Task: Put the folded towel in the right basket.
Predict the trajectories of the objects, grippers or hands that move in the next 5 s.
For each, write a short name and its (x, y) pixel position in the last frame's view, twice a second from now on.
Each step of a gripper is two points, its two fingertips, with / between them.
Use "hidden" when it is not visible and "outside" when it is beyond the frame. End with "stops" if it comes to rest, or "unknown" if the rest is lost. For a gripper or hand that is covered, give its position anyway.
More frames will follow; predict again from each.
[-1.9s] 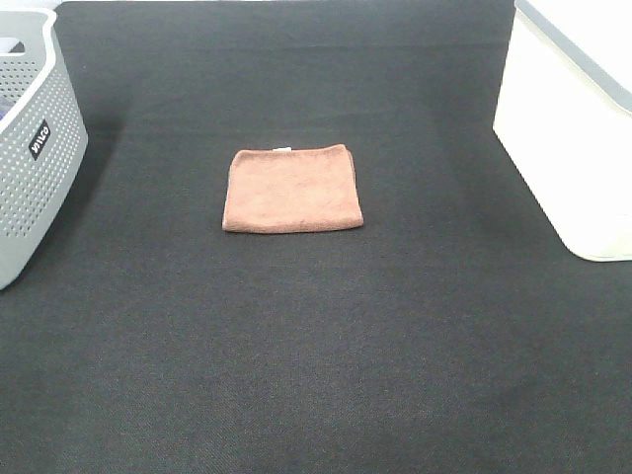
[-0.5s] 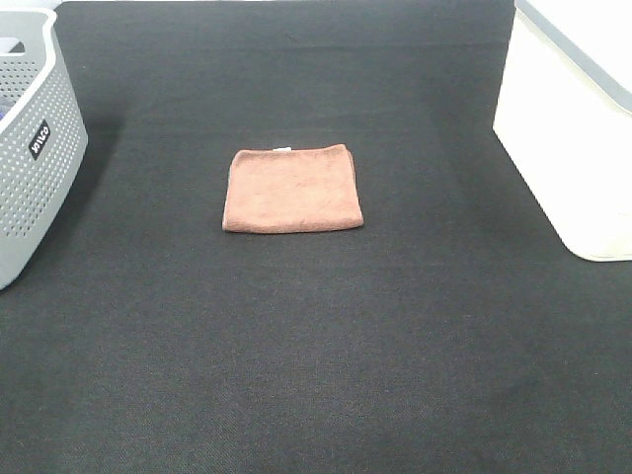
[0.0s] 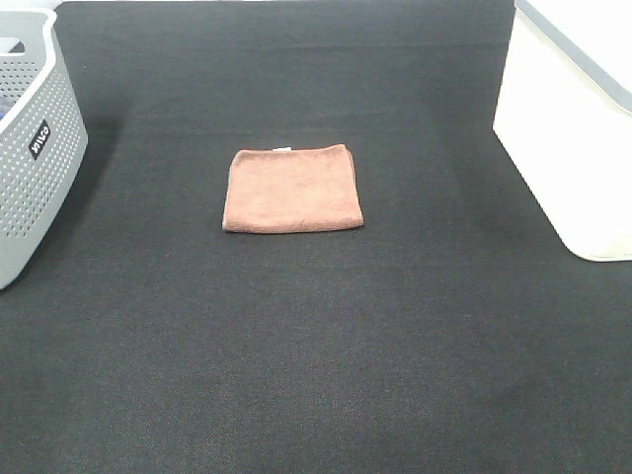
black robot gripper: outside outside outside outside outside outside outside outside (335, 141)/(391, 151) (334, 161)/(385, 173) (330, 185)/(377, 197)

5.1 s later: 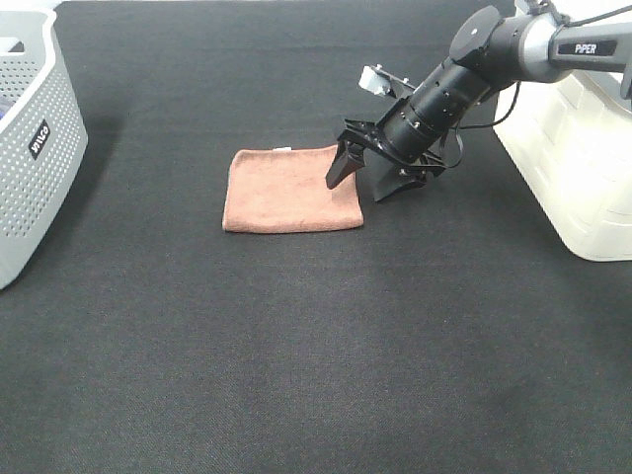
folded orange towel: (292, 190) (292, 190) (292, 190) (291, 186) (369, 129) (454, 55) (563, 17) (599, 38) (626, 53) hidden hidden
black robot gripper: (330, 188)/(376, 200) (328, 186)/(373, 199) (326, 200)/(353, 201) (330, 184)/(337, 187) (367, 86)/(373, 89) (448, 19)/(454, 22) outside outside outside outside outside

